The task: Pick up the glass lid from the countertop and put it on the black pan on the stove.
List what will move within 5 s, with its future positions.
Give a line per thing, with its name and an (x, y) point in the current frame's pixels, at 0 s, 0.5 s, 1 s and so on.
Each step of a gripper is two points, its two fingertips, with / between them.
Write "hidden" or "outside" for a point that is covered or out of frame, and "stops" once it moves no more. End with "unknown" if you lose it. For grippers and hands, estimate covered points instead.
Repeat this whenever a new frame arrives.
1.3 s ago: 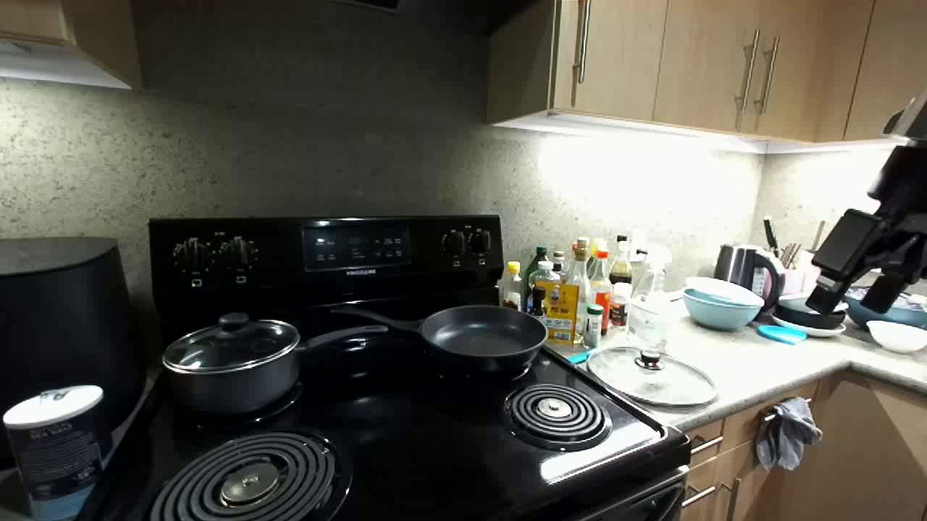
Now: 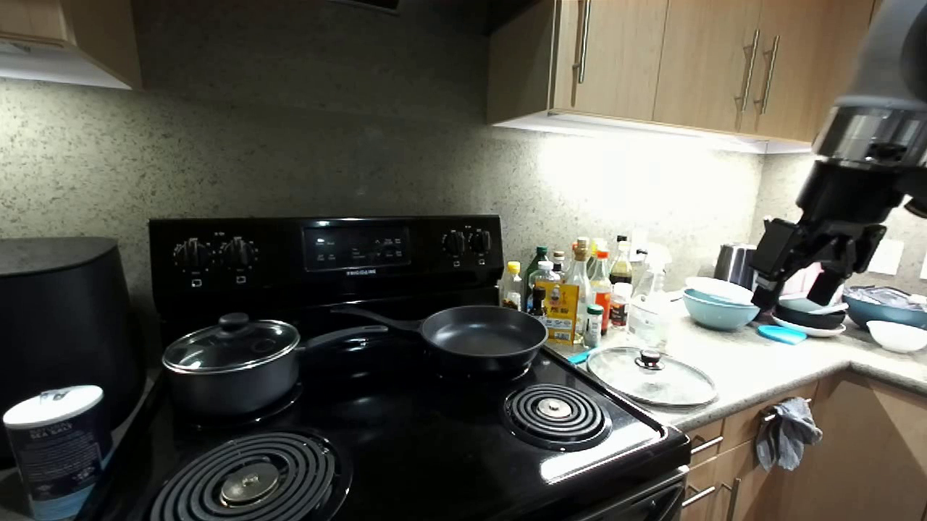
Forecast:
gripper: (818, 303)/(764, 307) (787, 314)/(735, 320) (780, 324)/(723, 327) (765, 341)/(707, 343) (761, 342)/(703, 343) (738, 356)/(684, 356) (727, 357)/(675, 356) (714, 347)/(664, 346) (690, 346)/(644, 346) (690, 346)/(644, 346) (692, 353)/(647, 354)

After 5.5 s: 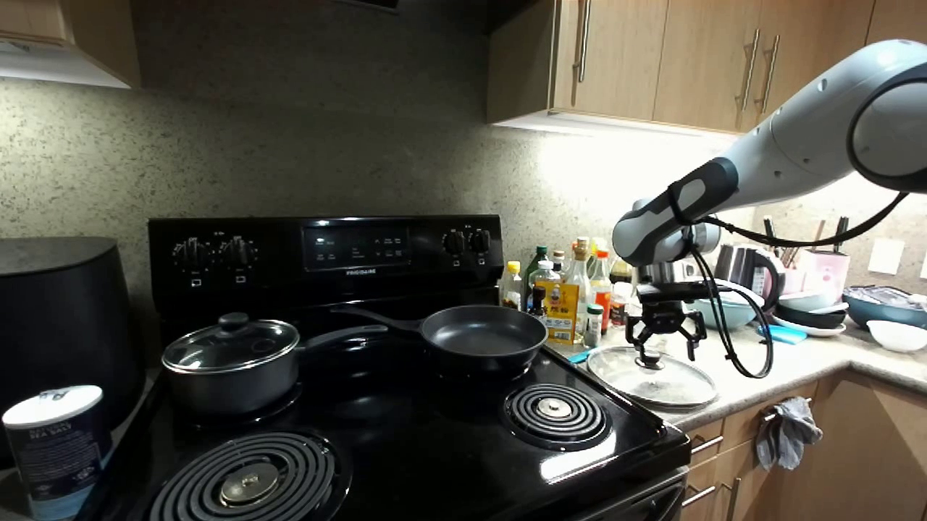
gripper: (691, 360)/(646, 363) (686, 357)/(642, 359) (683, 359)/(640, 361) (677, 356)/(635, 358) (672, 356)/(631, 359) (675, 360)/(634, 362) (677, 358)/(637, 360) (667, 356)/(640, 357) stops

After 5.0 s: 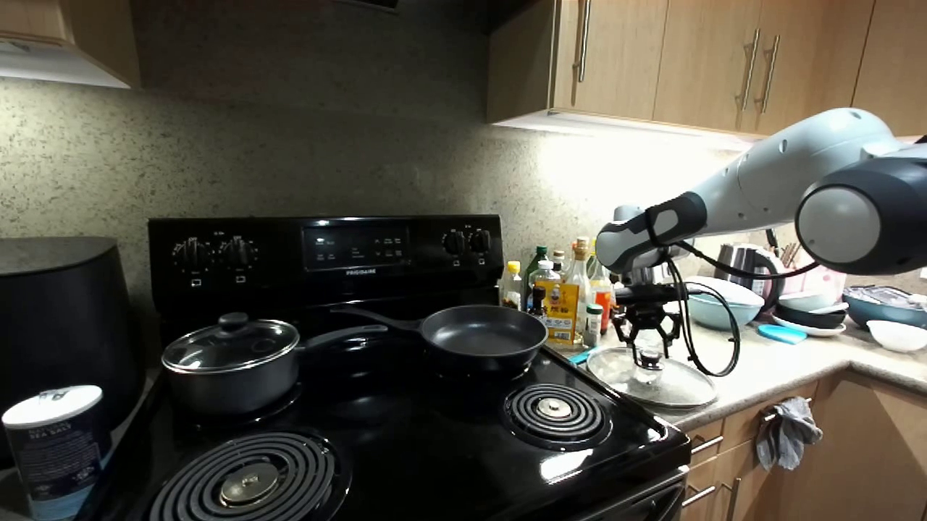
gripper: (667, 357)/(638, 358) (674, 359)/(633, 361) (665, 359)/(638, 360) (664, 360)/(637, 360) (655, 357)/(629, 356) (646, 348)/(621, 345) (649, 351)/(623, 349) (664, 357)/(622, 356) (662, 364)/(620, 363) (651, 365)/(623, 364) (650, 364)/(626, 363)

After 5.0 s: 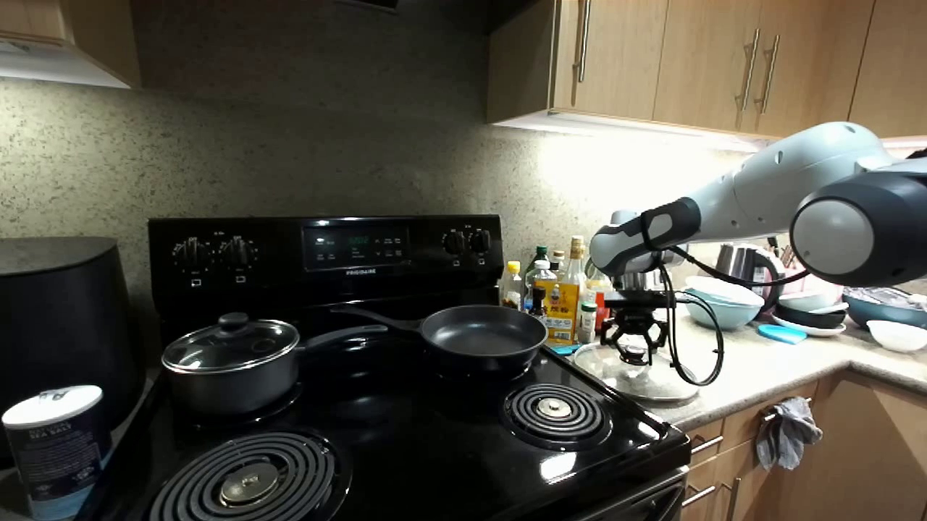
gripper: (650, 364)/(626, 363) (659, 355)/(620, 353) (663, 352)/(622, 350) (646, 352)/(606, 350) (650, 355)/(610, 354) (655, 359)/(614, 359) (652, 360)/(616, 360) (646, 360)/(622, 360) stops

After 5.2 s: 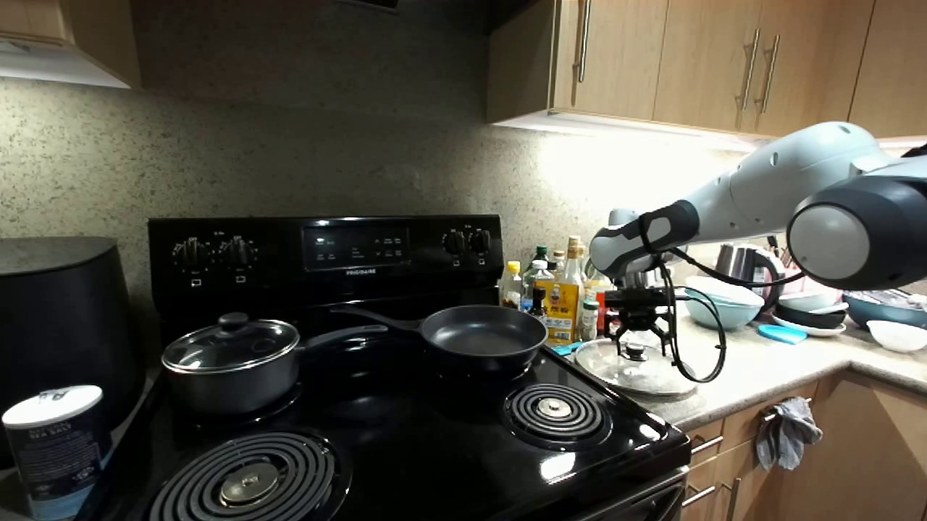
gripper: (664, 355)/(623, 354) (651, 353)/(613, 352) (646, 351)/(620, 351) (647, 351)/(623, 351) (643, 350)/(619, 350) (639, 327)/(614, 328) (650, 325)/(612, 328) (649, 342)/(608, 342) (648, 347)/(608, 347) (652, 350)/(612, 349) (652, 352)/(617, 351)

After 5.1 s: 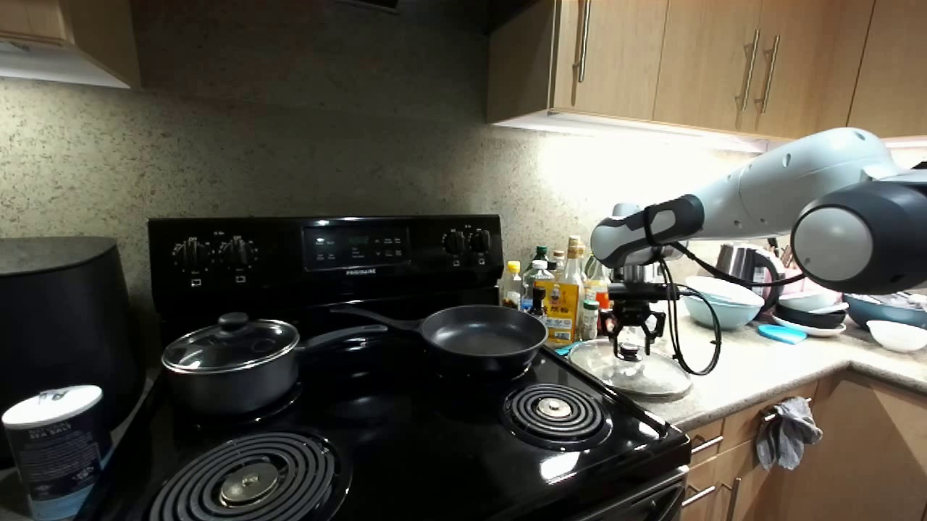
glass lid with black knob: (630, 366) (625, 357) (620, 349) (619, 338) (623, 339) (613, 343) (620, 335) (636, 323) (637, 326) (637, 308) (637, 290)
gripper: (649, 354)/(618, 353) (641, 355)/(620, 354) (636, 353)/(616, 352) (631, 326)/(611, 324) (638, 326)/(618, 325) (624, 335)/(604, 335) (629, 324)/(609, 325) (648, 312)/(627, 312) (649, 315)/(628, 316) (646, 285)/(625, 286) (653, 262)/(631, 264)

